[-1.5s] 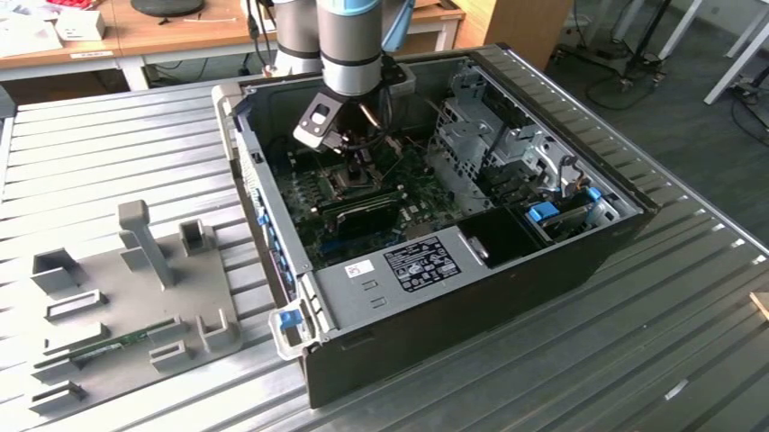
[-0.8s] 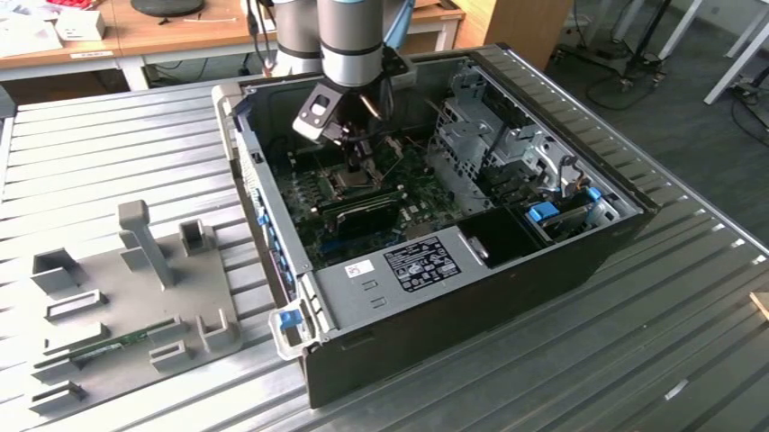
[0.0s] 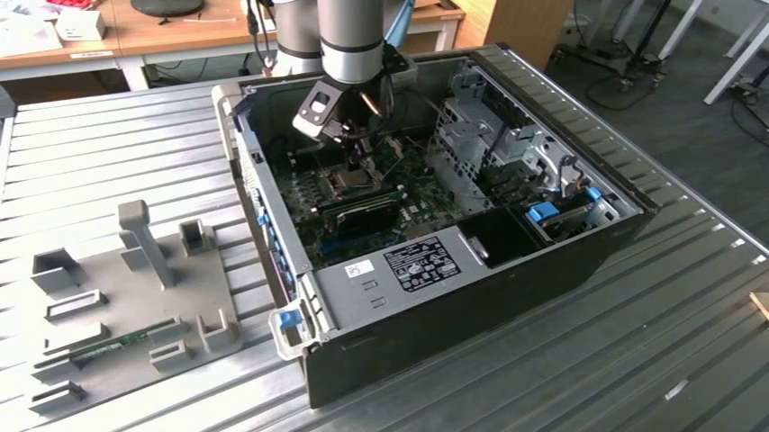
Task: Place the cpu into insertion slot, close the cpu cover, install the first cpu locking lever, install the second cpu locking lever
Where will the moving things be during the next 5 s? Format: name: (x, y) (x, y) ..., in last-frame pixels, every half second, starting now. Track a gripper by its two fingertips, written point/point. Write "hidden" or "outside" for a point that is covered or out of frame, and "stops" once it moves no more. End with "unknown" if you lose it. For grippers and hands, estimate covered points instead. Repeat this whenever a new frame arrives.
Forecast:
gripper: (357, 168)/(357, 168) (357, 167)/(357, 167) (357, 165)/(357, 165) (357, 162)/(357, 162) (357, 159)/(357, 159) (357, 155)/(357, 155) (358, 152)/(358, 152) stops

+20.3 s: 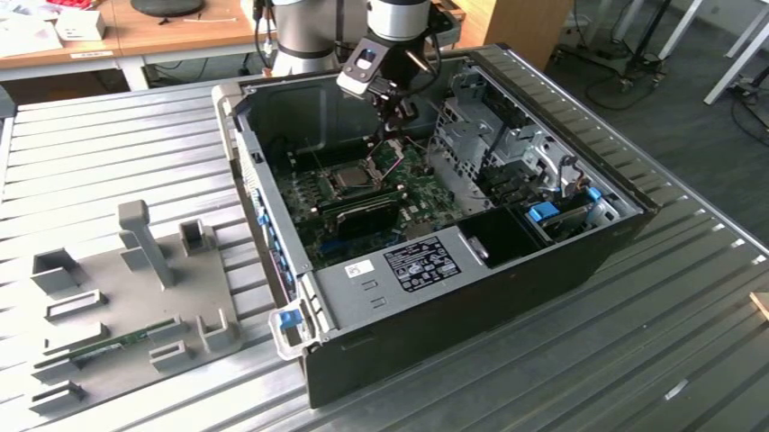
gripper: (390, 137)/(390, 137) (393, 136)/(393, 136) (396, 135)/(396, 135) (399, 135)/(399, 135) (401, 134)/(401, 134) (405, 133)/(405, 133) (409, 132)/(409, 132) stops

